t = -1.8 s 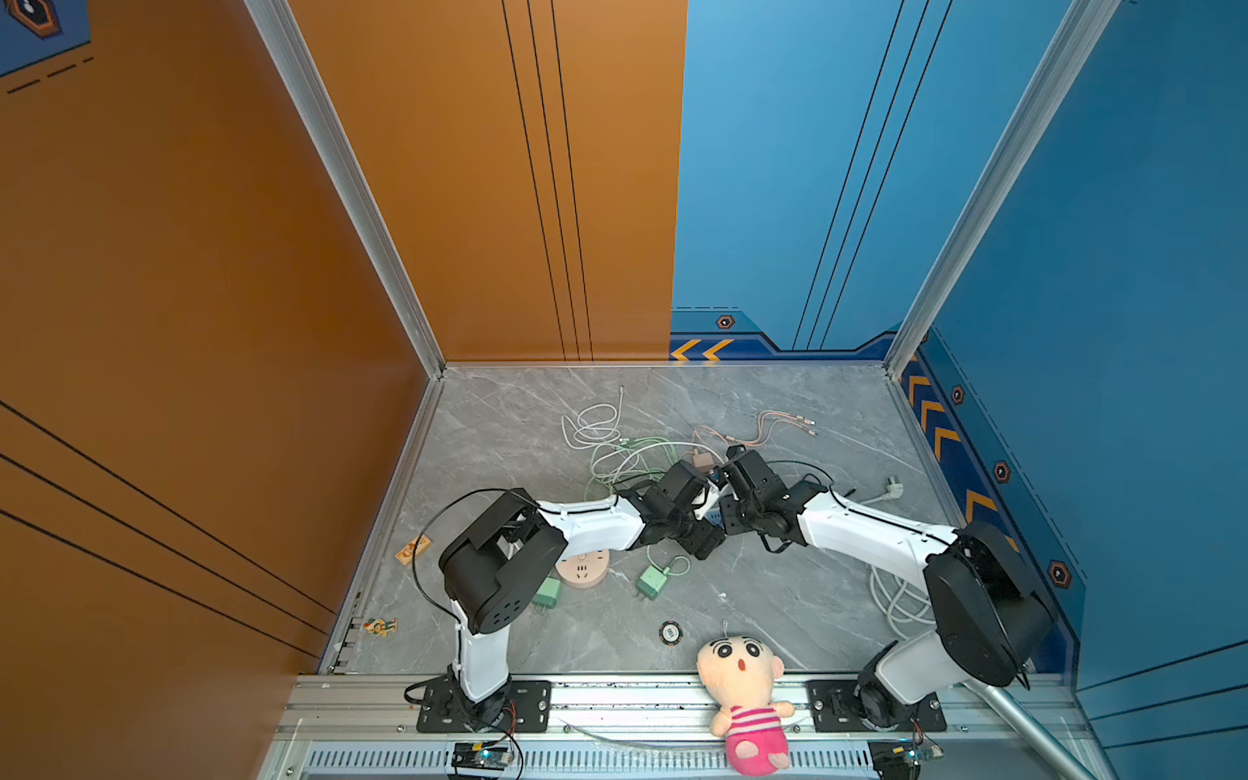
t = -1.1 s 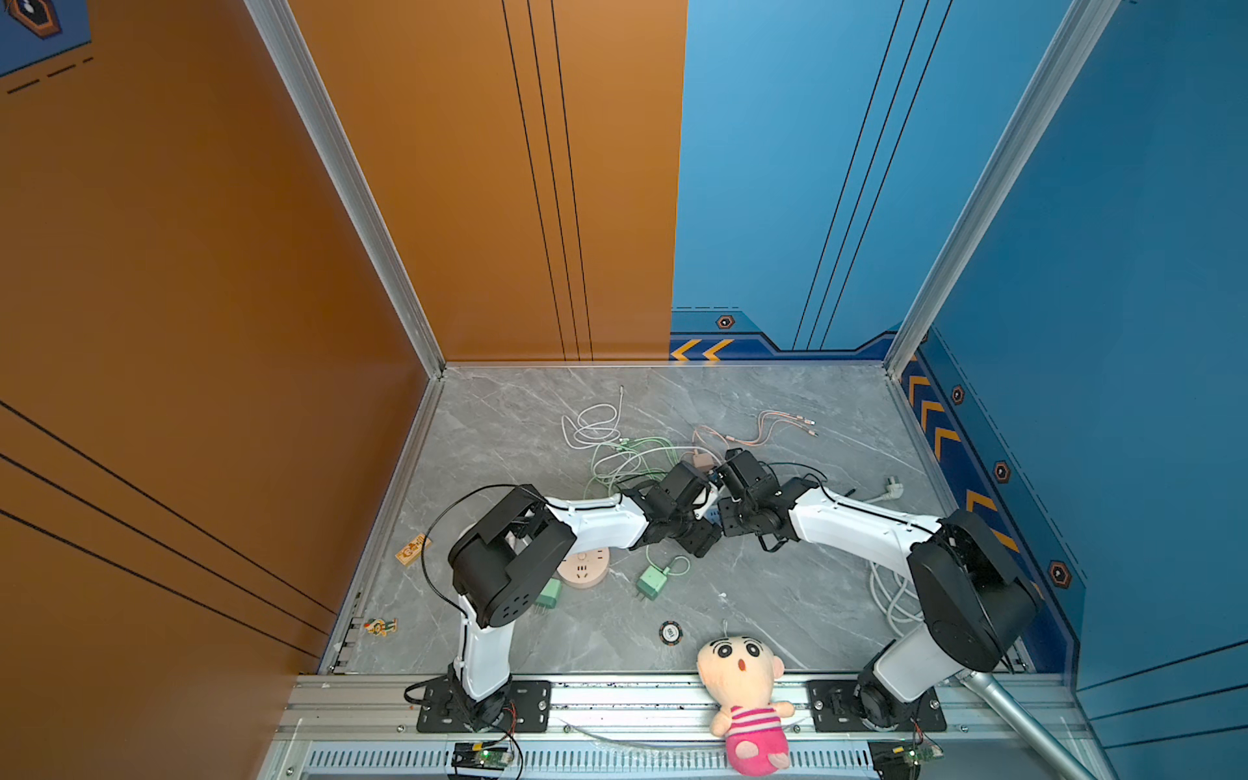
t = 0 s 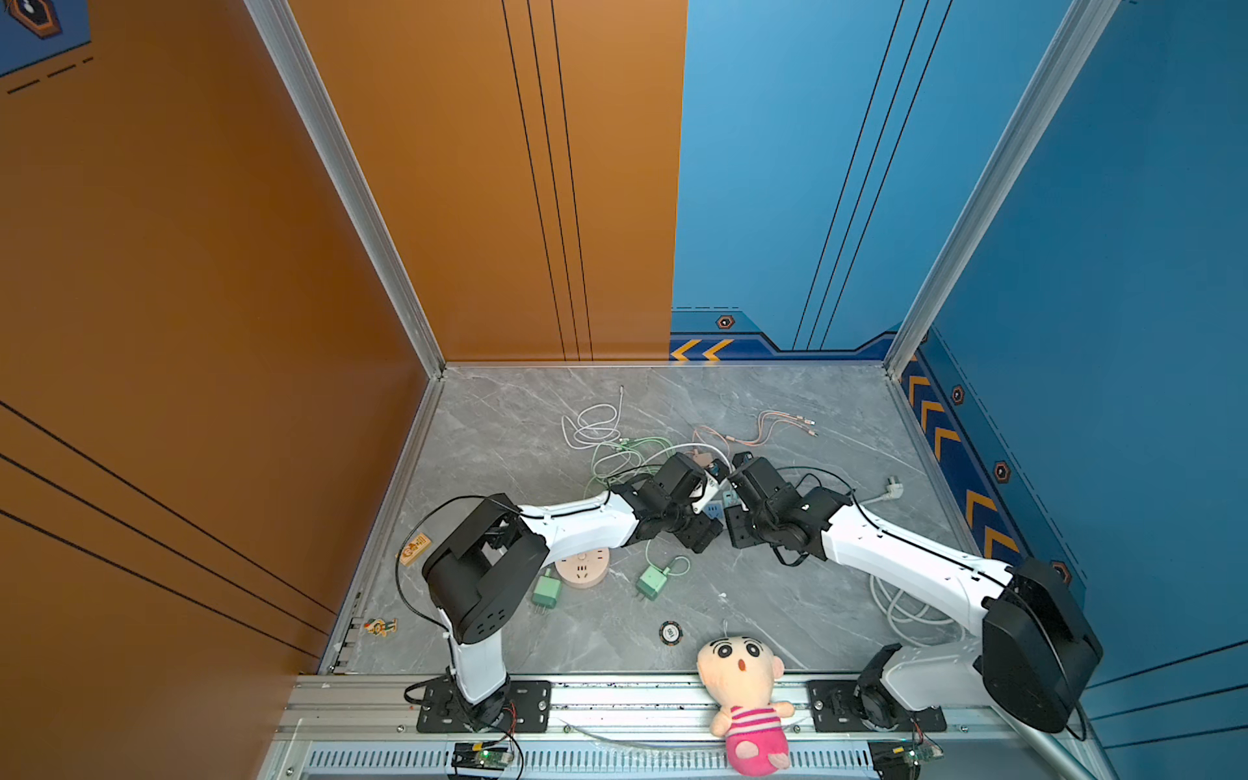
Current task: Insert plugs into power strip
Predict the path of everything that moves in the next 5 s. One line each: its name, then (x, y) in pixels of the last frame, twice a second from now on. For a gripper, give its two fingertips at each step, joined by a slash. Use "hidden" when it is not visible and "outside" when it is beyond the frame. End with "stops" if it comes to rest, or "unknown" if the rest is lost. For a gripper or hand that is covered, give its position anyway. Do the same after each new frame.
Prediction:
robot's right gripper: (728, 525)/(753, 519) (733, 540)/(757, 533) (746, 523)/(769, 520) (743, 512)/(765, 509) (731, 514)/(748, 511) (726, 501)/(741, 499) (729, 496)/(741, 494) (740, 490)/(751, 488) (743, 497)/(754, 496) stops

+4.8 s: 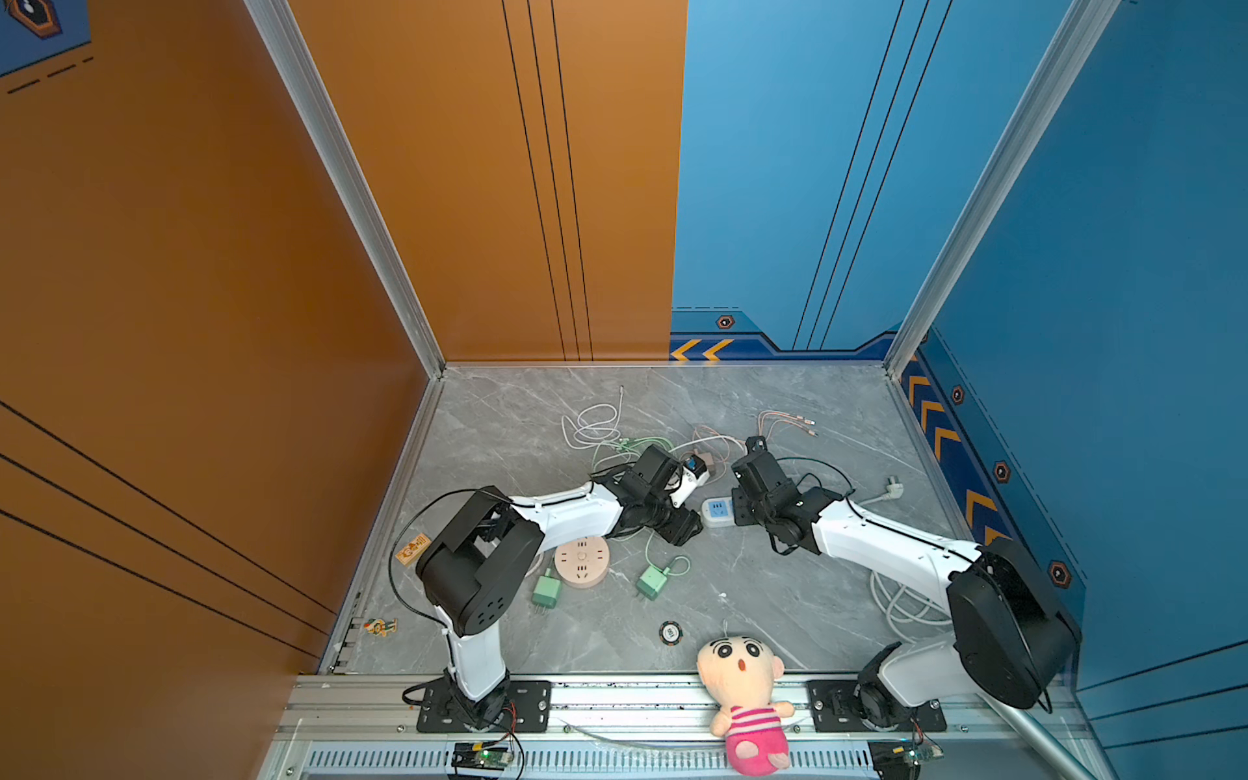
robot's left gripper: (680, 512)/(700, 529) (680, 513)/(700, 531) (680, 515)/(701, 533) (684, 514)/(705, 532) (694, 510)/(711, 525) (714, 502)/(722, 509) (725, 506)/(732, 512) (738, 492)/(742, 495) (746, 492)/(749, 494) (749, 492)/(752, 494) (729, 489)/(739, 497)
robot's right gripper: (745, 496)/(756, 495) (747, 500)/(758, 499) (747, 510)/(770, 509) (752, 511)/(777, 510) (799, 491)/(816, 493) (789, 493)/(795, 494) (784, 489)/(788, 489) (793, 478)/(798, 478) (802, 476)/(807, 477) (801, 477)/(807, 478) (807, 471)/(824, 474)

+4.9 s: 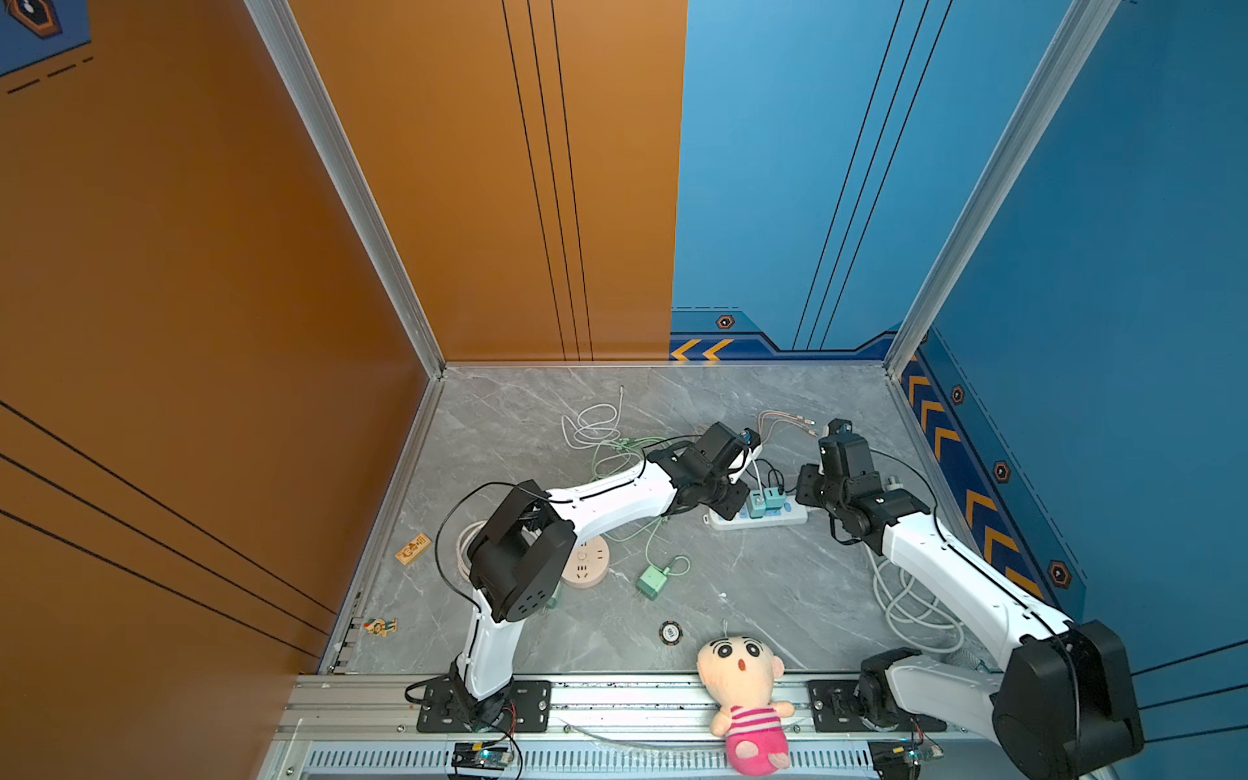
robot's left gripper: (735, 492)/(744, 499) (692, 458)/(708, 466) (678, 443)/(699, 446) (689, 454)/(715, 457) (695, 458)/(721, 461) (696, 470)/(723, 474) (700, 466)/(724, 468) (701, 462)/(719, 464) (702, 419)/(722, 422) (691, 436)/(711, 441) (700, 437)/(718, 445)
robot's right gripper: (804, 476)/(820, 478) (810, 434)/(832, 438) (787, 430)/(812, 434) (778, 424)/(803, 428) (778, 424)/(803, 428) (777, 424)/(802, 428) (778, 425)/(803, 429) (774, 426)/(798, 430) (763, 423)/(786, 427) (742, 412)/(760, 417) (726, 420)/(741, 425)

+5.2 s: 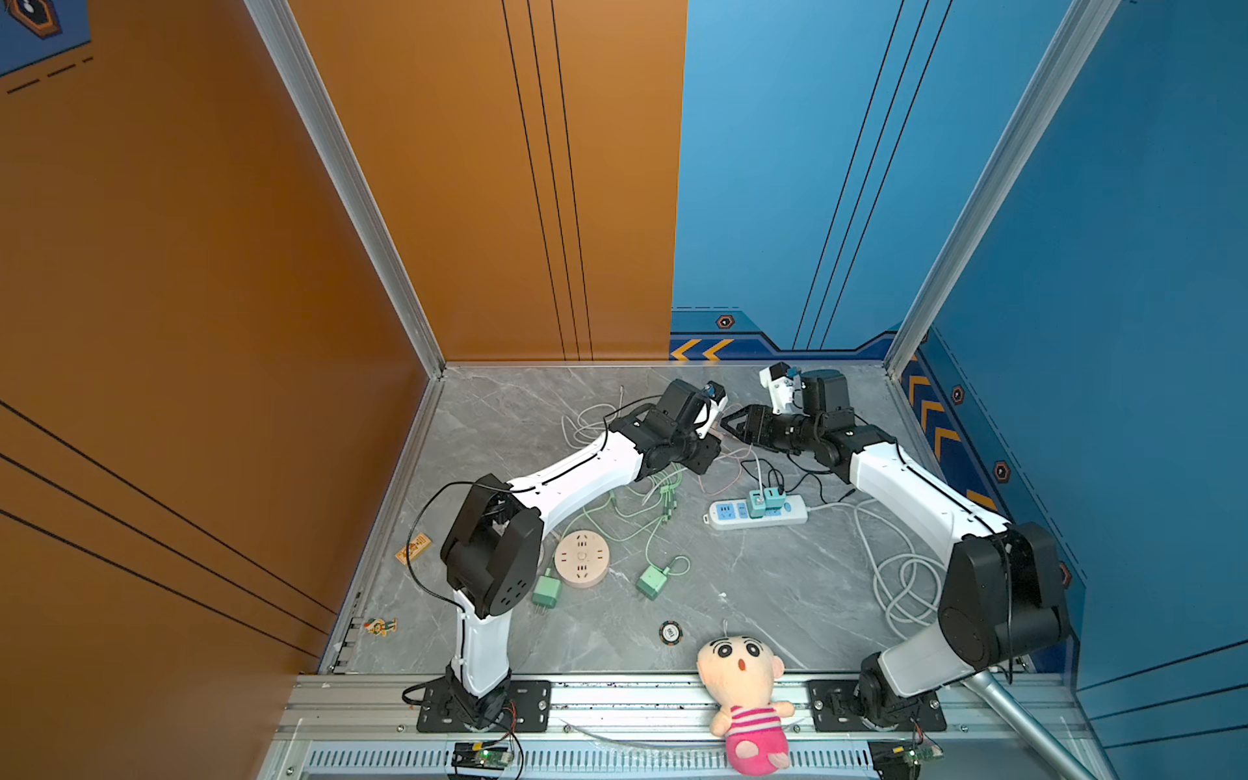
pink plug: hidden hidden hidden hidden hidden hidden hidden (720, 433) (727, 438) (723, 465) (726, 491)
robot's left gripper: (701, 440)/(718, 451) (706, 438)/(722, 450) (704, 442)/(718, 457) (706, 451)/(717, 469) (703, 455)/(712, 475) (702, 465)/(709, 486) (695, 445)/(711, 484) (643, 425)/(676, 463) (625, 445)/(662, 479) (624, 455)/(660, 485) (628, 461)/(662, 491)
robot's right gripper: (722, 422)/(737, 428) (714, 435)/(727, 439) (710, 444)/(720, 447) (707, 453)/(713, 456) (706, 462)/(712, 465) (705, 474)/(711, 476) (706, 471)/(712, 472) (721, 439)/(727, 432) (730, 449)/(732, 438) (722, 481)/(721, 468) (731, 502)/(729, 490)

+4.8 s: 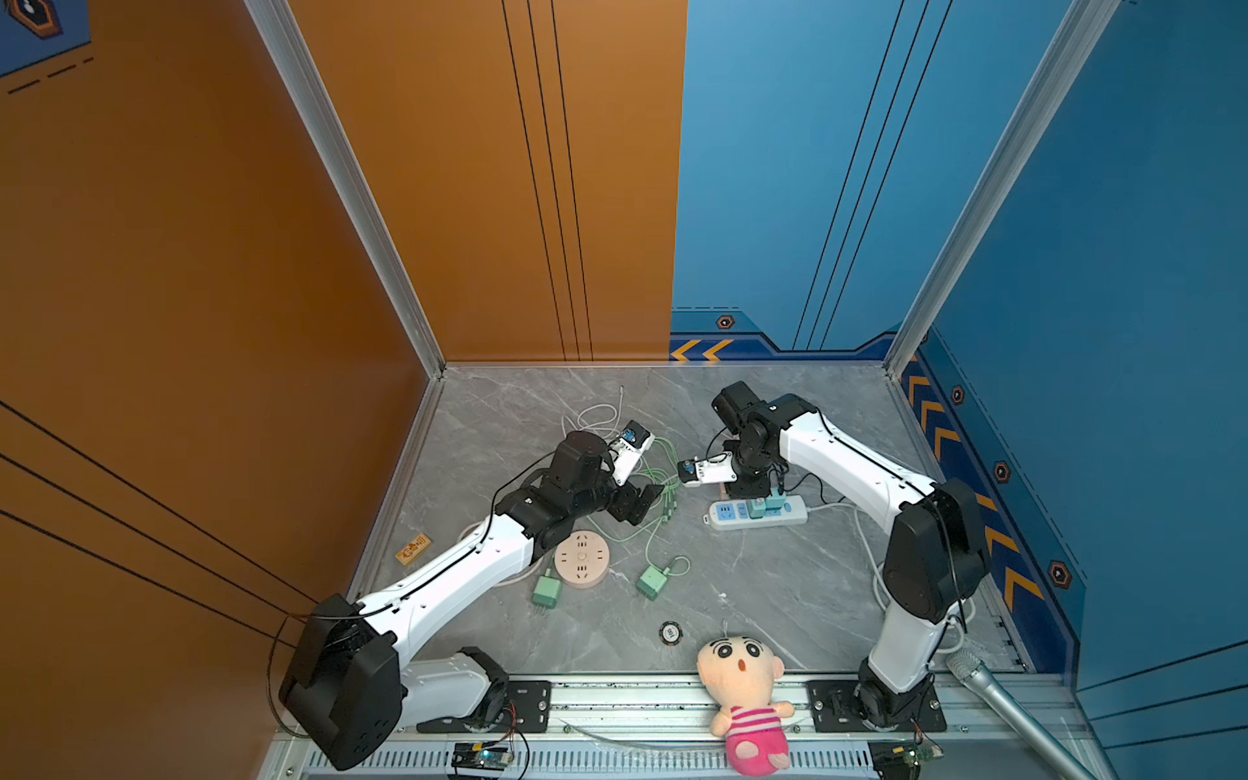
robot's right gripper: (732, 495)/(730, 483) (730, 508)/(727, 497) (728, 504)/(726, 492) (727, 507)/(725, 496) (728, 509)/(725, 497) (729, 509)/(728, 498) (732, 510)/(731, 495) (734, 507)/(734, 488) (733, 521)/(733, 495) (744, 512)/(748, 484) (755, 508)/(764, 482)

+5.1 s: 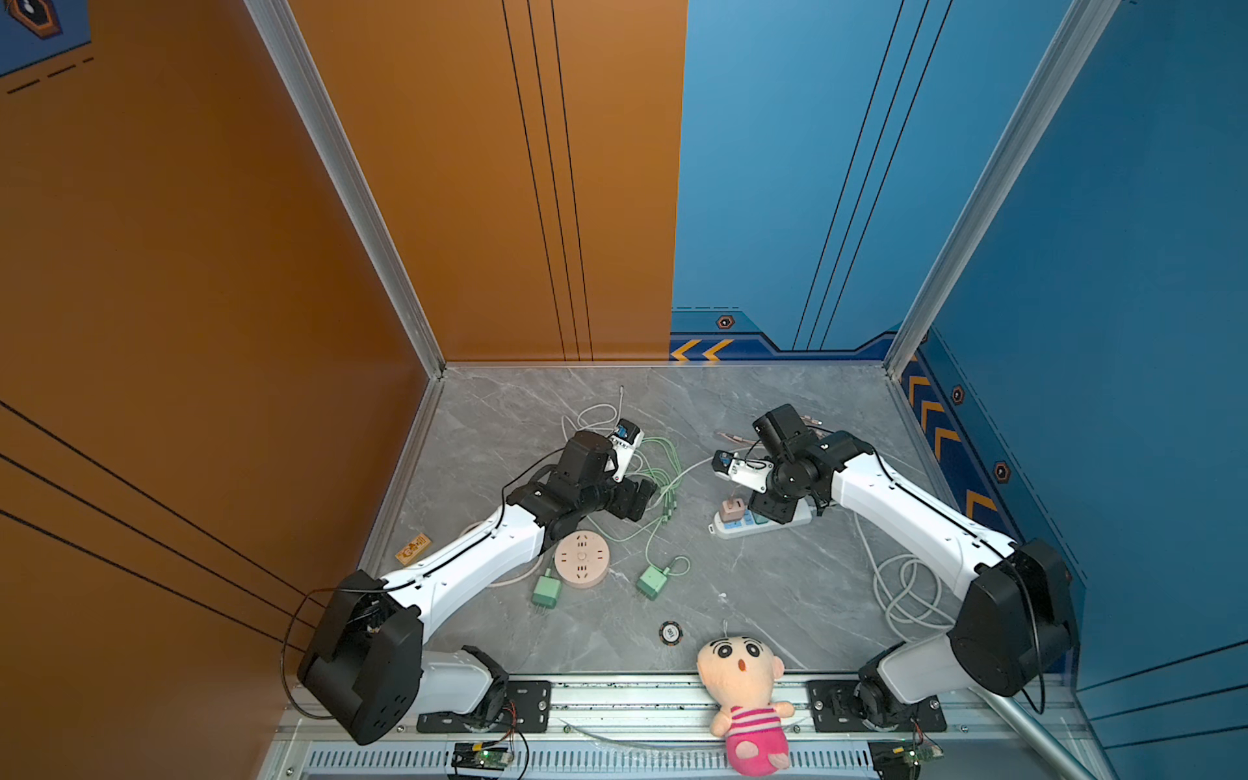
white cable: (630, 447) (630, 447) (634, 444) (640, 439) (646, 433) (650, 426) (654, 420) (655, 420) (654, 426) (649, 438) (643, 452)
robot's left gripper: (616, 466)/(654, 487) (641, 472)/(676, 491) (662, 485)/(669, 488) (671, 453)/(673, 454) (671, 428)/(672, 428) (677, 402)/(678, 403) (688, 379)/(689, 380) (689, 381)/(691, 382) (687, 389)/(689, 389) (677, 405)/(681, 407) (671, 407)/(676, 409)
robot's right gripper: (756, 510)/(765, 484) (748, 496)/(759, 469) (733, 511)/(744, 487) (729, 525)/(740, 503) (729, 528)/(742, 510) (723, 524)/(735, 507) (717, 503)/(731, 486) (724, 516)/(741, 500) (720, 537)/(734, 522) (727, 546)/(734, 523) (727, 552)/(737, 526)

